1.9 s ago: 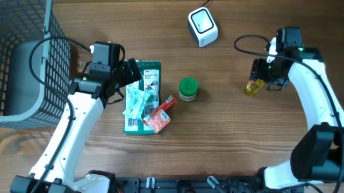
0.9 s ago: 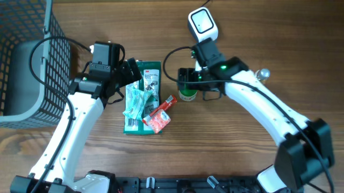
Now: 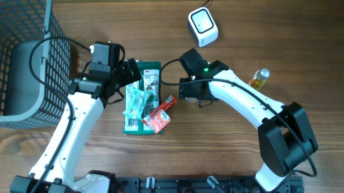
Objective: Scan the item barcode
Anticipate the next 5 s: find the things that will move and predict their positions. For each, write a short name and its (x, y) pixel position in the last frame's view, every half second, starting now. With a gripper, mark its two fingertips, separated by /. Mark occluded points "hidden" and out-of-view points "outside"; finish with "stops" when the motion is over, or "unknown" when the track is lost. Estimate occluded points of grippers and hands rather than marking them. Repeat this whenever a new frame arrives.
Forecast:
green-lidded jar: (191, 92) (194, 93) (199, 96) (204, 104) (203, 107) (200, 106) stops
robot's right gripper: (185, 93)/(207, 94) (186, 90)/(208, 91) (190, 90)/(207, 91) (199, 106)/(217, 106) (194, 106)/(211, 103) (190, 106)/(210, 105) (186, 108)/(210, 104) (184, 99)/(209, 98) stops

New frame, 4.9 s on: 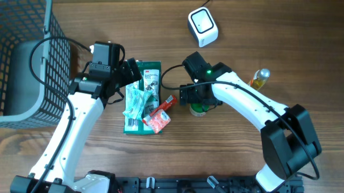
robot's right gripper: (184, 100)/(209, 100) (185, 102)/(210, 101) (187, 105)/(212, 104) (189, 108)/(211, 106) (192, 108)/(216, 106) (194, 108)/(215, 106) (194, 108)/(215, 107) (193, 108)/(215, 106) (195, 108)/(214, 107) (196, 108)/(213, 107) (186, 112)/(202, 114)

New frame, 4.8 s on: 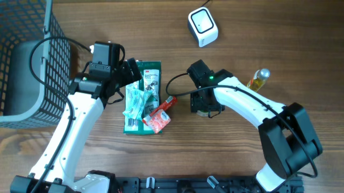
green-lidded jar: (204, 106) (193, 113) (182, 120) (179, 122) (179, 123) (182, 119) (185, 115) hidden hidden hidden (196, 12)
robot's right gripper: (195, 108)/(212, 108) (172, 116)/(186, 123) (170, 117)/(184, 127) (169, 118)/(182, 129) (169, 118)/(182, 129) (171, 117)/(184, 128) (177, 111)/(191, 119) (177, 108)/(192, 114) (185, 71)/(203, 71) (198, 26)/(216, 23) (193, 10)/(209, 9)

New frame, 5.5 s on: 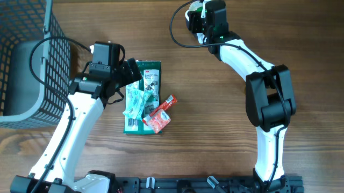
green-lidded jar: (196, 11) (200, 16) (221, 85) (228, 90) stops
robot's right gripper: (190, 14)/(206, 13) (196, 22)/(213, 20) (214, 87)/(231, 85) (220, 94)/(237, 92) (218, 91)/(239, 89) (187, 74)/(211, 75) (166, 105)/(176, 105) (156, 116)/(167, 117) (150, 124)/(155, 124) (147, 133)/(147, 133) (146, 130)/(147, 130)

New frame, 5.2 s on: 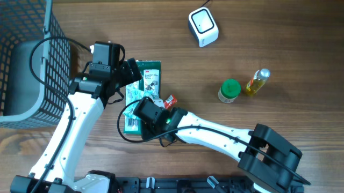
robot's right gripper: (148, 130)/(148, 130) (148, 130)/(148, 130) (148, 130)/(148, 130) (147, 130)/(147, 130) (146, 130)/(147, 130) (148, 131)/(148, 131) (151, 131)/(152, 131) (154, 130)/(155, 130) (160, 130)/(163, 129) (163, 128)/(166, 128) (170, 131)/(171, 130)

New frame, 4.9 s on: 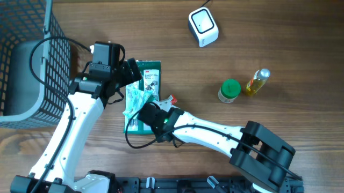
robot's right gripper: (167, 130)/(170, 129) (160, 120)/(160, 120) (160, 118)/(160, 118) (160, 118)/(160, 118) (160, 117)/(160, 117) (163, 118)/(164, 118) (173, 125)/(173, 125) (191, 111)/(192, 111) (190, 111)/(191, 111) (192, 116)/(192, 116) (188, 111)/(188, 111)

